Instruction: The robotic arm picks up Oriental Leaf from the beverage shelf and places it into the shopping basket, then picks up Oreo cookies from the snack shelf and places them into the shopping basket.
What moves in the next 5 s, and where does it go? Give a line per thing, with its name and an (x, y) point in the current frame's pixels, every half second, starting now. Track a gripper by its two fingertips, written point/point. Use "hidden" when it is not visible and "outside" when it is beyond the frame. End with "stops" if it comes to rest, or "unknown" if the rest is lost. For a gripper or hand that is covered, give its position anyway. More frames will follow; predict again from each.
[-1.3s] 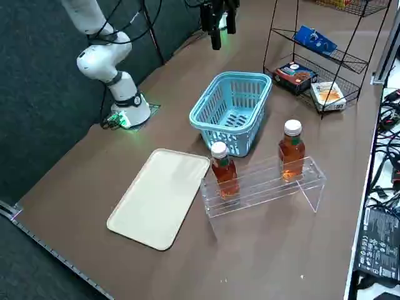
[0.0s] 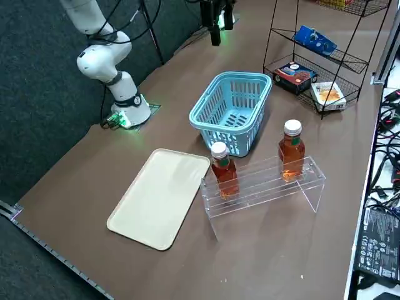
gripper: (216, 45)/(229, 30) (214, 44)/(227, 29) (214, 44)/(226, 29) (207, 55)/(217, 39) (204, 80)/(207, 61) (206, 107)/(203, 87) (215, 128)/(209, 106) (228, 141)/(221, 119) (229, 153)/(222, 130) (227, 161)/(221, 138) (227, 168)/(221, 145)

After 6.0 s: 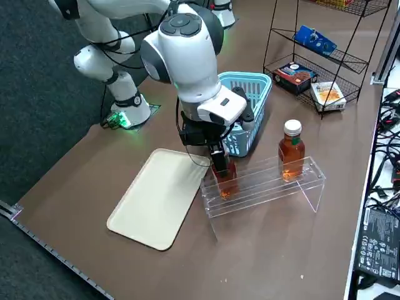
tea bottle with white cap: (224, 172) (224, 172) (224, 169) (221, 160) (218, 151) (214, 127) (209, 95) (210, 77) (216, 73) (222, 81) (227, 102)
gripper: (223, 174)/(218, 151) (225, 173)/(219, 150) (224, 171)/(220, 154) (224, 169)/(221, 155) (222, 156)/(219, 142) (208, 117)/(205, 105) (204, 83)/(205, 72) (204, 64)/(209, 54) (210, 61)/(217, 51) (220, 78)/(226, 69) (224, 98)/(230, 89)

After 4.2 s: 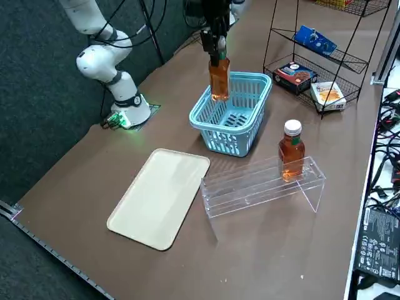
tea bottle with white cap: (219, 71) (225, 91) (228, 107) (228, 114) (228, 121) stops
gripper: (216, 66)/(223, 57) (222, 90)/(228, 80) (226, 105)/(231, 96) (226, 116)/(231, 107) (226, 119)/(231, 110) (227, 116)/(236, 101) (224, 94)/(234, 79) (213, 68)/(225, 54) (218, 59)/(227, 45) (228, 53)/(230, 38) (247, 38)/(241, 24)

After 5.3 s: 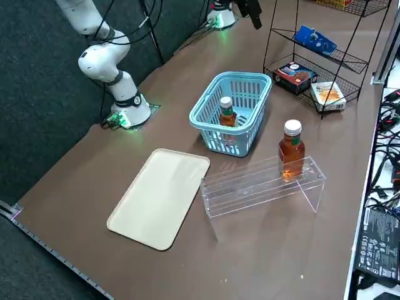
gripper: (258, 28)/(245, 16) (271, 25)/(254, 16) (282, 28)/(265, 21) (290, 34)/(273, 27) (296, 42)/(280, 34) (305, 39)/(288, 31) (309, 36)/(292, 28) (311, 35)/(293, 28) (312, 36)/(295, 29) (315, 38)/(298, 31) (318, 39)/(300, 32)

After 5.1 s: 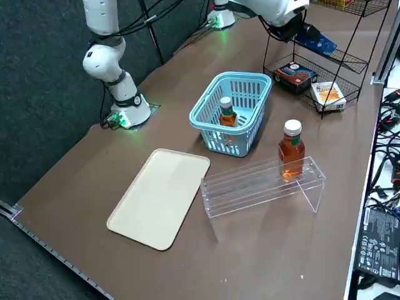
blue Oreo cookie box: (315, 41) (315, 41) (315, 41) (315, 41) (315, 41) (316, 37) (318, 31) (316, 25) (307, 22) (293, 24) (273, 33)
gripper: (318, 39)/(300, 32) (318, 41)/(301, 34) (319, 41)/(301, 34) (318, 41)/(304, 35) (318, 40)/(306, 35) (320, 35)/(308, 31) (320, 27)/(308, 22) (321, 24)/(307, 20) (313, 20)/(300, 16) (294, 17)/(282, 12) (275, 27)/(262, 21)

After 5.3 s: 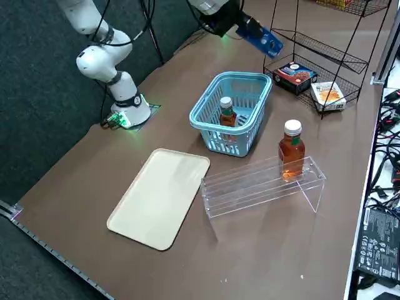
blue Oreo cookie box: (260, 38) (246, 44) (235, 47) (227, 46) (226, 50) (231, 60) (236, 74) (241, 92) (241, 97) (242, 102) (242, 105)
gripper: (259, 37)/(247, 31) (243, 43)/(234, 35) (231, 44)/(226, 33) (224, 36)/(226, 27) (220, 39)/(225, 31) (226, 48)/(231, 40) (236, 71)/(240, 63) (241, 88)/(244, 80) (242, 99)/(245, 91) (241, 100)/(248, 87) (241, 85)/(249, 72)

